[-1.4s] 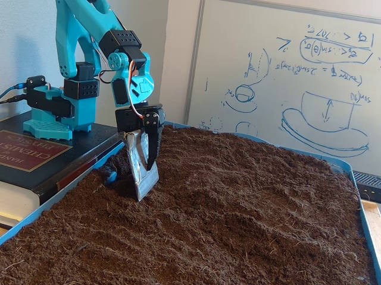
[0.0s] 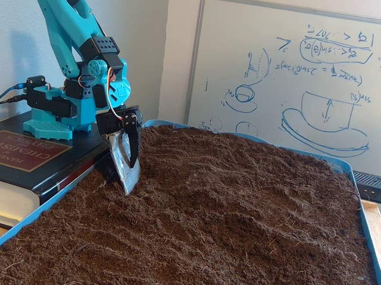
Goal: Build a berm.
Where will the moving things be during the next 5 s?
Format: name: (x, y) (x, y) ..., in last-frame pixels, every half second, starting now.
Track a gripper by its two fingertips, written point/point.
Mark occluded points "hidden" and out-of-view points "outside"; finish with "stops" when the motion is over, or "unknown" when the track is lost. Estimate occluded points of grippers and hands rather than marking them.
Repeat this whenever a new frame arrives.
silver foil scoop: (124, 163) (124, 163) (124, 163) (124, 159) (146, 124) (139, 129) (135, 132) (133, 132) (133, 132) (129, 138) (139, 140)
black robot gripper: (132, 168)/(125, 169) (132, 168)/(125, 169) (132, 168)/(125, 169) (131, 164)/(125, 165) (159, 131)/(152, 134) (148, 133)/(143, 135) (143, 134)/(138, 137) (142, 134)/(136, 137) (142, 134)/(136, 137) (136, 141)/(130, 143) (145, 145)/(139, 145)

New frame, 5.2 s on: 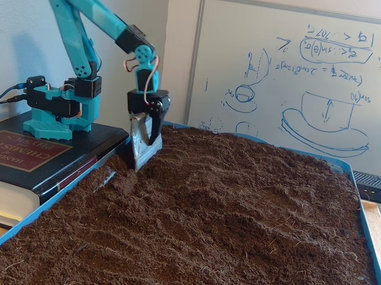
silver foil scoop: (145, 141) (165, 139) (174, 136) (140, 123) (129, 157) (138, 173) (167, 145) (142, 128) (146, 160) (159, 162) (174, 156)
black robot gripper: (150, 145)/(143, 145) (171, 146)/(164, 145) (180, 143)/(173, 143) (144, 128)/(138, 128) (134, 165)/(127, 164) (148, 181)/(138, 179) (175, 154)/(168, 154) (148, 134)/(142, 134) (154, 166)/(146, 165) (167, 168)/(159, 168) (183, 163)/(174, 163)

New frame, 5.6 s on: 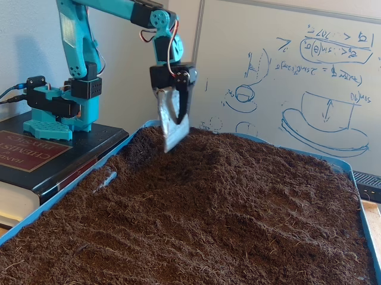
silver foil scoop: (173, 119) (157, 126) (166, 145) (178, 141) (193, 126) (172, 129) (129, 157) (125, 172) (148, 167) (164, 150) (155, 155)
black robot gripper: (179, 124)/(172, 125) (162, 130)/(156, 129) (173, 147)/(165, 148) (186, 144)/(178, 145) (201, 129)/(194, 131) (179, 131)/(173, 134) (135, 163)/(129, 163) (131, 180)/(124, 179) (155, 178)/(148, 177) (171, 160)/(165, 159) (162, 162)/(155, 161)

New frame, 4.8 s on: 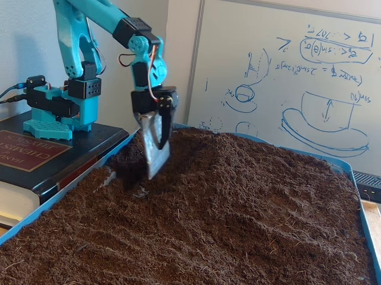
silver foil scoop: (154, 144) (157, 170) (178, 161) (159, 148) (148, 134) (177, 127) (207, 119) (243, 114) (285, 148) (274, 173) (247, 169)
black robot gripper: (161, 150)/(154, 150) (164, 179)/(157, 178) (189, 169)/(179, 169) (165, 152)/(158, 151) (152, 139)/(146, 138) (184, 130)/(178, 131) (216, 121)/(209, 123) (253, 115)/(247, 119) (293, 147)/(287, 151) (282, 176)/(276, 178) (253, 173)/(247, 174)

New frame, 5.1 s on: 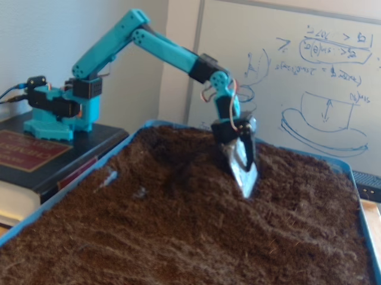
silver foil scoop: (242, 167) (275, 139) (276, 185) (256, 169) (262, 162) (265, 163) (257, 154) (258, 153) (295, 186) (268, 232) (252, 230)
black robot gripper: (248, 172)/(241, 172) (282, 140)/(276, 142) (285, 186)/(277, 189) (264, 172)/(257, 174) (269, 162)/(263, 164) (273, 164)/(266, 167) (263, 156)/(257, 158) (264, 156)/(258, 158) (305, 187)/(298, 191) (280, 233)/(272, 237) (264, 232)/(256, 235)

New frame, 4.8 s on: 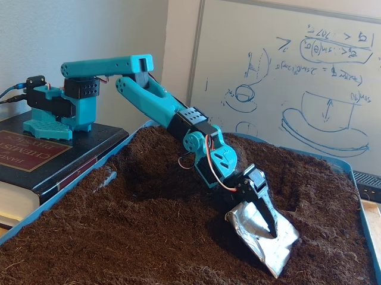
silver foil scoop: (263, 237) (236, 220) (214, 199) (236, 198) (259, 197) (242, 186) (216, 152) (188, 120) (154, 142) (146, 153) (146, 144)
black robot gripper: (275, 237)/(267, 240) (246, 223)/(239, 226) (223, 202)/(216, 205) (246, 201)/(239, 203) (269, 199)/(261, 202) (249, 189)/(242, 191) (221, 156)/(214, 155) (192, 126)/(186, 125) (160, 145)/(153, 145) (156, 159)/(146, 158) (154, 149)/(146, 149)

